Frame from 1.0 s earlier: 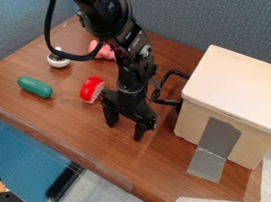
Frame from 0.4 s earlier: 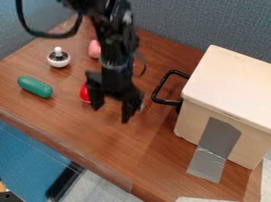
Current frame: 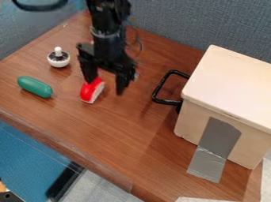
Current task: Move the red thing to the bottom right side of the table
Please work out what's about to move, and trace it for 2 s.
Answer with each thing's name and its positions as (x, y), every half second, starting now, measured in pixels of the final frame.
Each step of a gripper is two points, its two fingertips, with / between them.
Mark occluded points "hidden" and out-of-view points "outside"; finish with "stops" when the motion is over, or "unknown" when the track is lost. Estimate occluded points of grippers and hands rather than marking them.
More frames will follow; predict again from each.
red and white toy sushi: (92, 90) (91, 90) (90, 89) (95, 105) (108, 131)
black robot gripper: (89, 82)/(119, 94) (86, 85)/(110, 96) (82, 89)/(101, 97) (87, 105)/(105, 113) (99, 129)/(118, 140)

